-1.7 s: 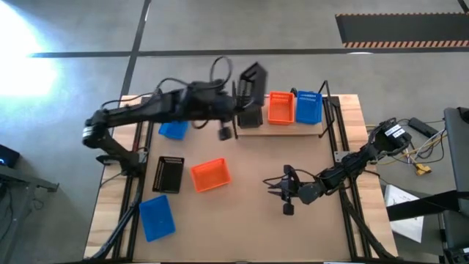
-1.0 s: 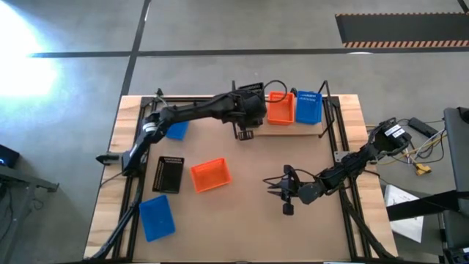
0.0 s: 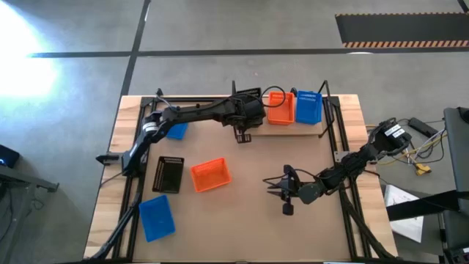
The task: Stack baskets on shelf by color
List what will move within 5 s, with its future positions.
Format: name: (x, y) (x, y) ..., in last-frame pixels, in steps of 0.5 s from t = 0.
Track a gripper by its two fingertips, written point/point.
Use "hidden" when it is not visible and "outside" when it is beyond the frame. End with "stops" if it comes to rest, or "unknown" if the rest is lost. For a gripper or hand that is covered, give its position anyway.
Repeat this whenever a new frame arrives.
blue plastic basket: (175, 124) (175, 124) (175, 124) (175, 124) (175, 124) (175, 124) (172, 120) (197, 128) (242, 156) (259, 176) (259, 186)
robot's left gripper: (246, 119)/(246, 119) (246, 122)/(246, 122) (247, 119)/(247, 124) (243, 118)/(243, 124) (188, 137)/(190, 142) (171, 133)/(172, 138) (177, 133)/(177, 133) (199, 147)/(199, 147) (239, 177)/(239, 177) (244, 189)/(244, 189) (244, 197)/(244, 197)
robot's right gripper: (267, 191)/(267, 189) (267, 191)/(267, 189) (267, 191)/(267, 189) (270, 188)/(270, 186) (272, 185)/(272, 182) (271, 185)/(272, 182) (272, 189)/(273, 187) (280, 197)/(280, 194) (291, 192)/(291, 190) (289, 177)/(286, 169) (275, 184)/(269, 181)

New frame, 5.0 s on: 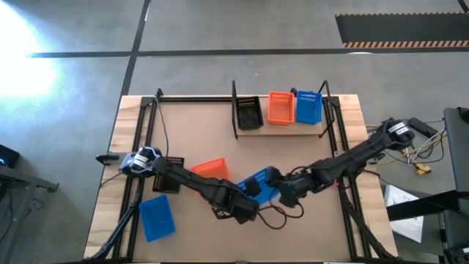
blue plastic basket: (259, 187) (266, 186) (283, 145) (297, 110) (302, 109) (307, 107) stops
robot's left gripper: (244, 197)/(244, 197) (246, 179)/(244, 181) (232, 147)/(230, 155) (233, 154)/(234, 161) (229, 159)/(230, 166) stops
robot's right gripper: (274, 185)/(269, 182) (277, 191)/(277, 191) (288, 180)/(288, 180) (295, 120)/(295, 120) (304, 118)/(304, 118) (308, 116)/(308, 116) (308, 120)/(308, 113) (301, 122)/(301, 116) (305, 124)/(305, 124) (304, 123)/(303, 121) (289, 120)/(290, 114)

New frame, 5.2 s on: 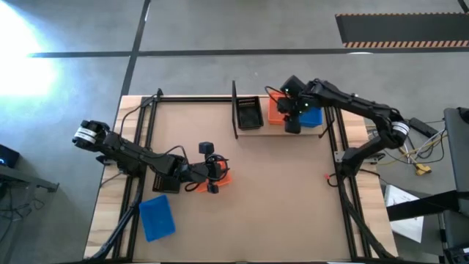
robot's left gripper: (229, 160)/(230, 167) (229, 160)/(230, 167) (229, 160)/(230, 167) (229, 160)/(230, 168) (229, 160)/(230, 168) (229, 161)/(230, 168) (229, 161)/(230, 168) (229, 161)/(230, 168) (229, 161)/(230, 168) (214, 176)/(215, 184) (171, 223)/(173, 231)
robot's right gripper: (283, 118)/(283, 112) (279, 125)/(279, 124) (280, 126)/(280, 125) (277, 122)/(277, 114) (251, 128)/(250, 122) (251, 128)/(251, 126) (253, 122)/(253, 122) (254, 123)/(254, 123) (254, 121)/(254, 116) (255, 165)/(254, 162) (257, 179)/(257, 176)

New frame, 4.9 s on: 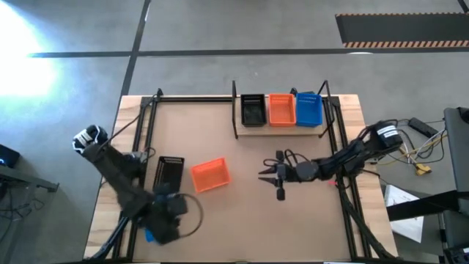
blue plastic basket: (157, 218) (157, 218) (157, 217) (156, 213) (157, 213) (176, 222) (237, 233) (255, 213) (257, 213) (266, 195) (286, 151)
robot's left gripper: (180, 213)/(181, 221) (161, 248)/(163, 256) (152, 245)/(153, 253) (153, 241)/(154, 249) (145, 231)/(146, 237) (172, 247)/(172, 247) (220, 242)/(220, 242) (236, 214)/(236, 214) (238, 209)/(238, 209) (245, 190)/(240, 195) (233, 179)/(233, 188)
robot's right gripper: (258, 176)/(258, 173) (252, 194)/(252, 191) (248, 203)/(247, 201) (248, 203)/(248, 201) (248, 204)/(248, 202) (260, 223)/(260, 221) (282, 220)/(281, 218) (282, 216)/(276, 211) (271, 212)/(268, 211) (278, 222)/(278, 222) (294, 174)/(294, 174)

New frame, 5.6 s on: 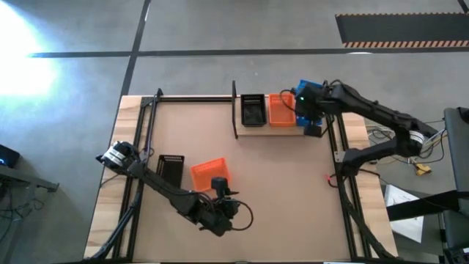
black plastic basket: (169, 172) (169, 172) (169, 172) (169, 172) (169, 172) (169, 172) (169, 172) (182, 178) (205, 157) (229, 128) (254, 99)
blue plastic basket: (309, 99) (310, 105) (310, 110) stops
robot's left gripper: (239, 194)/(241, 204) (239, 198)/(240, 208) (239, 198)/(240, 208) (238, 198)/(240, 208) (203, 191)/(206, 201) (170, 190)/(168, 199) (168, 189)/(168, 195) (177, 200)/(177, 200) (220, 185)/(220, 185) (261, 129)/(261, 129) (255, 116)/(255, 116)
robot's right gripper: (307, 114)/(307, 114) (309, 116)/(309, 116) (309, 120)/(310, 114) (297, 129)/(298, 121) (277, 173)/(276, 167) (270, 204)/(270, 199) (273, 220)/(272, 214) (288, 232)/(286, 226) (290, 232)/(288, 226) (288, 224)/(287, 219) (288, 224)/(287, 218)

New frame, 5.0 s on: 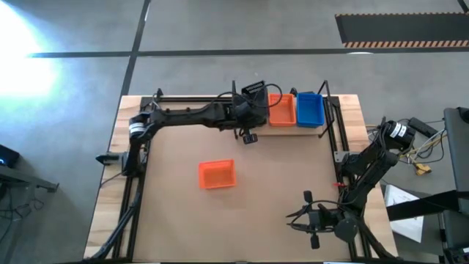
black plastic basket: (254, 99) (250, 105) (248, 109) (250, 114) stops
orange plastic basket: (217, 174) (217, 174) (217, 174) (217, 174) (217, 174) (217, 174) (225, 175) (237, 176) (237, 176) (244, 179) (251, 183)
robot's left gripper: (255, 116)/(255, 116) (249, 121)/(249, 121) (248, 124)/(248, 124) (248, 119)/(249, 124) (249, 132)/(249, 138) (198, 172)/(200, 177) (200, 183)/(202, 188) (249, 203)/(249, 210) (219, 205)/(221, 211) (212, 209)/(215, 214) (220, 213)/(222, 218)
robot's right gripper: (288, 224)/(287, 218) (288, 224)/(287, 218) (288, 224)/(287, 218) (288, 224)/(287, 218) (288, 222)/(287, 216) (283, 222)/(283, 216) (275, 222)/(275, 216) (272, 212)/(273, 207) (241, 202)/(241, 195) (239, 191)/(239, 189) (273, 181)/(273, 181)

